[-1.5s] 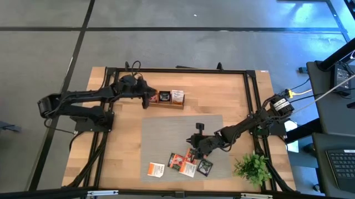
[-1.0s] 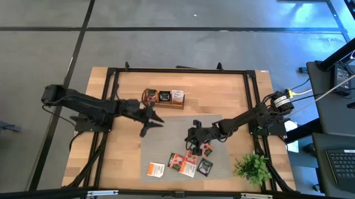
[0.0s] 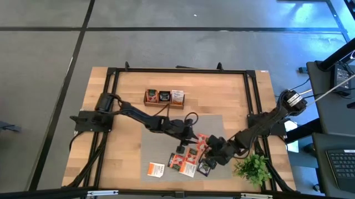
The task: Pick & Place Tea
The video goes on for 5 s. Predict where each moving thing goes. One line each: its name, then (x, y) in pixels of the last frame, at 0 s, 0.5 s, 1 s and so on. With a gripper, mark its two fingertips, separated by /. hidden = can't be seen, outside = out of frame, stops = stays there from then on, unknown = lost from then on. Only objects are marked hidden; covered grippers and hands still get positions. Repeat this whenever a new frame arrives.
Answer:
red tea bag: (177, 162) (177, 162) (177, 162) (177, 162) (173, 154) stops
red tea bag: (205, 148) (205, 148) (205, 148) (205, 148) (204, 146) (204, 146) (204, 146) (204, 146) (204, 143) (204, 141) (204, 140)
white and orange tea bag: (188, 169) (188, 169) (188, 169) (188, 169) (181, 164) stops
white and orange tea bag: (156, 170) (156, 170) (156, 170) (156, 170) (150, 153) stops
black tea bag: (175, 161) (175, 161) (175, 161) (175, 161) (171, 153) stops
robot's left gripper: (198, 140)/(197, 143) (201, 143)/(200, 146) (202, 142)/(200, 146) (203, 145)/(201, 148) (202, 145)/(201, 148) (202, 145)/(201, 149) (202, 146)/(201, 149) (202, 146)/(201, 149) (201, 139)/(200, 143) (197, 132)/(196, 136) (197, 133)/(196, 137)
robot's right gripper: (205, 156)/(206, 155) (208, 153)/(214, 151) (209, 153)/(215, 151) (209, 154)/(215, 153) (205, 156)/(211, 155) (204, 153)/(210, 152) (206, 154)/(210, 154) (210, 153)/(210, 153) (214, 150)/(214, 150) (212, 139)/(212, 139) (210, 138)/(210, 138)

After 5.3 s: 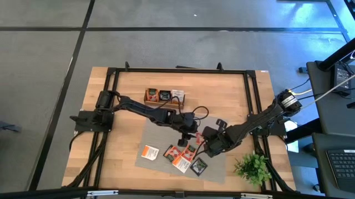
red tea bag: (199, 138) (198, 139) (197, 139) (197, 139) (191, 133) (175, 121) (160, 114) (158, 114) (158, 115) (158, 117) (158, 119)
robot's left gripper: (197, 132)/(196, 138) (197, 133)/(196, 138) (196, 136)/(196, 137) (194, 136)/(194, 136) (187, 131)/(187, 131) (171, 119)/(171, 119) (153, 113)/(153, 113) (153, 114)/(153, 114) (153, 114)/(153, 114) (154, 114)/(154, 115) (155, 113)/(154, 117)
robot's right gripper: (208, 136)/(208, 136) (204, 137)/(204, 137) (203, 135)/(203, 135) (200, 138)/(202, 134) (199, 134)/(203, 127) (185, 137)/(187, 128) (162, 128)/(163, 119) (157, 122)/(158, 114) (157, 118)/(157, 116) (157, 118)/(157, 118) (160, 121)/(160, 121)

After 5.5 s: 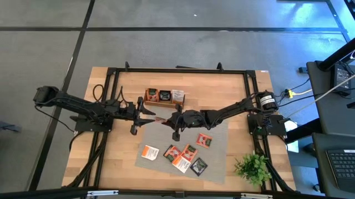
red tea bag: (159, 120) (159, 118) (159, 117) (159, 117) (159, 115) (157, 104) (154, 93) stops
robot's left gripper: (156, 115)/(155, 120) (156, 114)/(155, 122) (156, 112)/(156, 117) (156, 114)/(156, 115) (156, 114)/(156, 114) (156, 103)/(156, 103) (151, 92)/(151, 92) stops
robot's right gripper: (162, 123)/(162, 122) (161, 121)/(161, 120) (161, 120)/(162, 119) (161, 120)/(161, 119) (161, 122)/(161, 120) (165, 121)/(166, 115) stops

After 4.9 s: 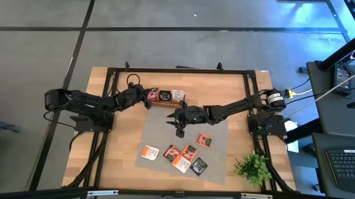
robot's left gripper: (151, 90)/(151, 90) (150, 89)/(152, 90) (156, 91)/(158, 94) (165, 125)/(163, 129) (160, 140)/(159, 144) (165, 146)/(163, 150) (167, 155)/(165, 159) (168, 160)/(168, 164) (168, 156)/(170, 157) stops
robot's right gripper: (166, 122)/(167, 117) (166, 122)/(167, 117) (166, 122)/(167, 117) (166, 122)/(167, 117) (168, 124)/(169, 119) (172, 149)/(172, 144) (178, 156)/(178, 150) (178, 156)/(177, 151) (180, 156)/(179, 150) (179, 153)/(178, 147) (179, 153)/(178, 147)

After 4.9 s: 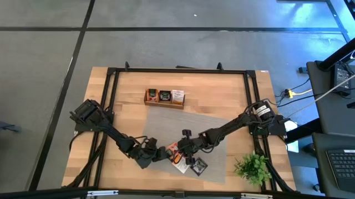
red tea bag: (173, 150) (173, 150) (173, 150) (173, 150) (172, 151) (171, 151) (171, 151) (170, 151) (167, 148) (162, 141) (160, 139)
robot's left gripper: (168, 156)/(171, 155) (164, 153)/(166, 153) (165, 152)/(166, 152) (164, 153)/(167, 153) (164, 151)/(168, 151) (165, 153)/(168, 152) (166, 153)/(168, 153) (167, 153)/(167, 153) (168, 146)/(168, 146) (160, 142)/(160, 142) (158, 136)/(158, 136)
robot's right gripper: (179, 153)/(178, 147) (179, 153)/(178, 147) (179, 153)/(178, 148) (179, 153)/(178, 148) (177, 153)/(176, 148) (175, 156)/(174, 151) (175, 156)/(175, 150) (178, 154)/(178, 149) (180, 147)/(179, 142) (174, 143)/(174, 137) (168, 144)/(168, 134)

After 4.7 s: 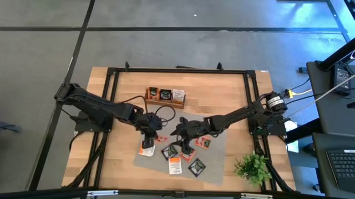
robot's left gripper: (157, 137)/(157, 137) (158, 137)/(158, 137) (159, 137)/(159, 137) (159, 137)/(159, 137) (156, 136)/(155, 137) (152, 126)/(153, 132) (154, 127)/(155, 133) (155, 129)/(154, 132) (155, 129)/(155, 129) (149, 104)/(149, 104) (148, 92)/(148, 92)
robot's right gripper: (171, 144)/(171, 135) (167, 144)/(167, 135) (166, 141)/(166, 135) (166, 138)/(166, 138) (167, 138)/(167, 138) (169, 131)/(169, 131) (167, 132)/(167, 132) (166, 132)/(166, 131) (167, 132)/(167, 131) (178, 129)/(179, 122) (178, 129)/(180, 122)

